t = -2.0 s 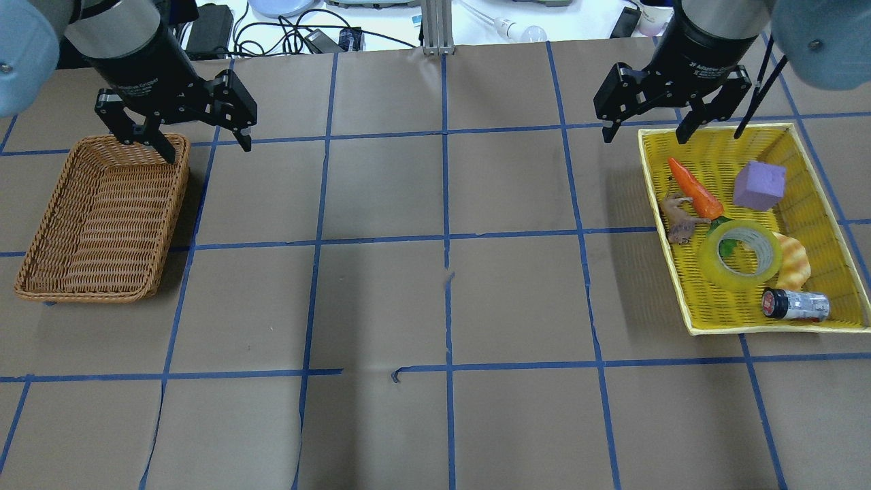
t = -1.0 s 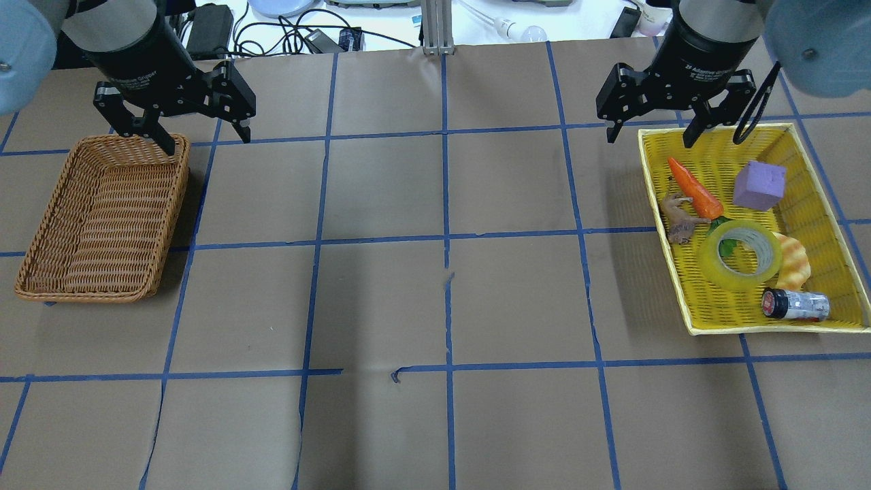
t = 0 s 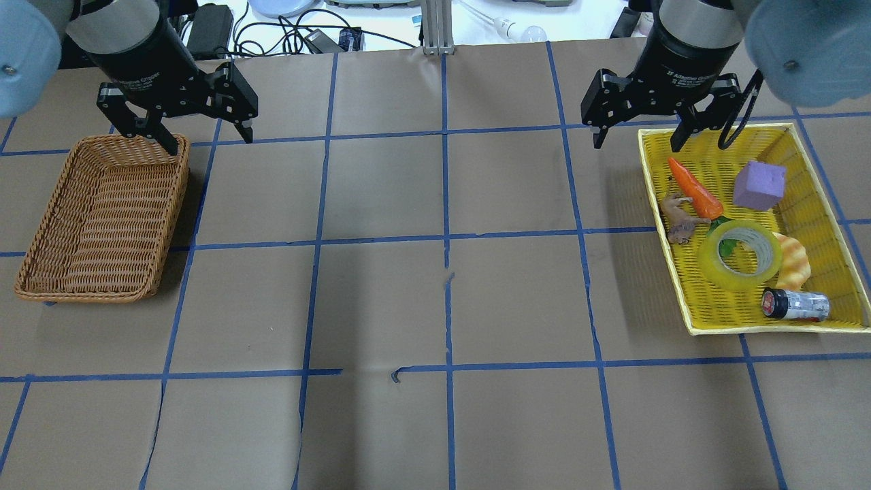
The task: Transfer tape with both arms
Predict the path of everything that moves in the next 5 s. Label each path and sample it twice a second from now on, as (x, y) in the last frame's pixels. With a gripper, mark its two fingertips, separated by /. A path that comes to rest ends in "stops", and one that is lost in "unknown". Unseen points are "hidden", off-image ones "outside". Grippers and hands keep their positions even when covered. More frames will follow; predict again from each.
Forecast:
yellow tape roll: (740, 255) (740, 255) (740, 255) (740, 255) (740, 255) (740, 256) (740, 255) (741, 255) (742, 255) (714, 233) (650, 195)
robot's right gripper: (599, 143)/(670, 146) (601, 146)/(672, 149) (679, 168)/(751, 169) (744, 203)/(813, 203) (757, 237)/(814, 226) (770, 254)/(824, 246) (760, 254)/(801, 249) (756, 249)/(804, 244) (764, 253)/(779, 252) (765, 235)/(777, 234) (701, 191)/(714, 192)

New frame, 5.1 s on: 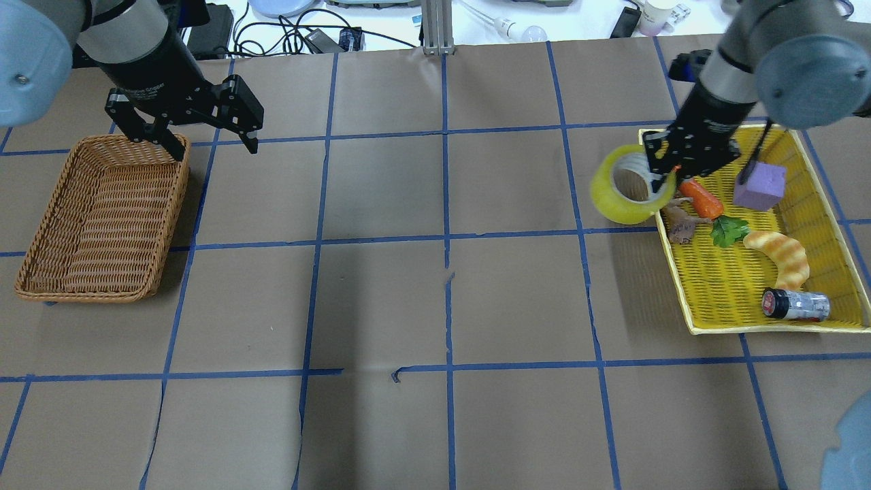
yellow tape roll: (631, 184) (512, 230) (392, 276) (393, 294) (396, 295) (396, 295) (396, 295) (396, 295) (396, 295) (397, 293) (358, 275)
robot's left gripper: (184, 155)/(252, 147) (185, 156)/(253, 148) (185, 157)/(253, 149) (186, 160)/(254, 152) (193, 167)/(260, 159) (274, 207)/(336, 201) (340, 264)/(395, 259) (349, 292)/(400, 289) (347, 285)/(395, 285) (359, 288)/(390, 287) (343, 276)/(354, 277)
robot's right gripper: (650, 189)/(663, 190) (492, 224)/(504, 228) (417, 281)/(428, 285) (411, 298)/(432, 305) (423, 239)/(472, 258) (541, 183)/(599, 195) (619, 160)/(686, 166) (627, 147)/(698, 153) (616, 151)/(686, 156) stops

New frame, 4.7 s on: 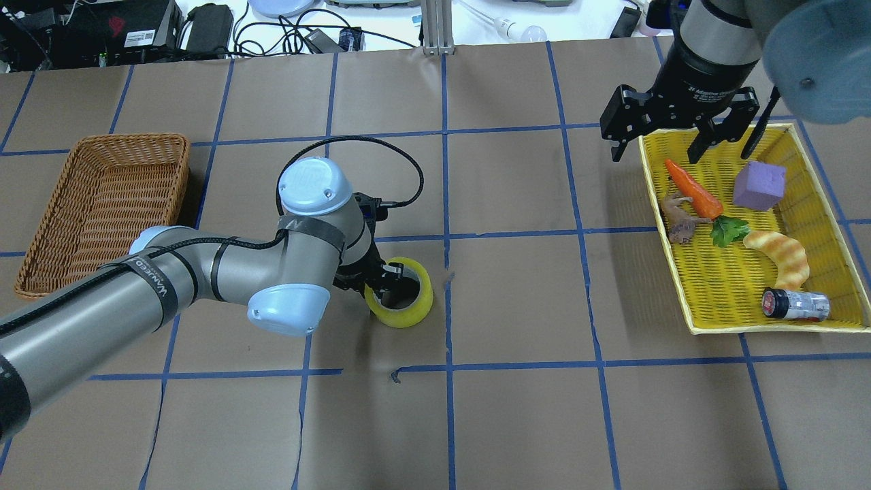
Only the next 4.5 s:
yellow tape roll: (399, 291) (327, 263) (214, 235) (103, 242) (84, 219) (114, 219) stops
robot's left gripper: (362, 288)/(380, 288) (306, 259)/(317, 261) (185, 225)/(196, 229) (69, 230)/(80, 234) (53, 203)/(63, 208) (67, 192)/(91, 199) (55, 157)/(106, 166) (126, 157)/(181, 154) (168, 171)/(229, 164) (171, 168)/(237, 167)

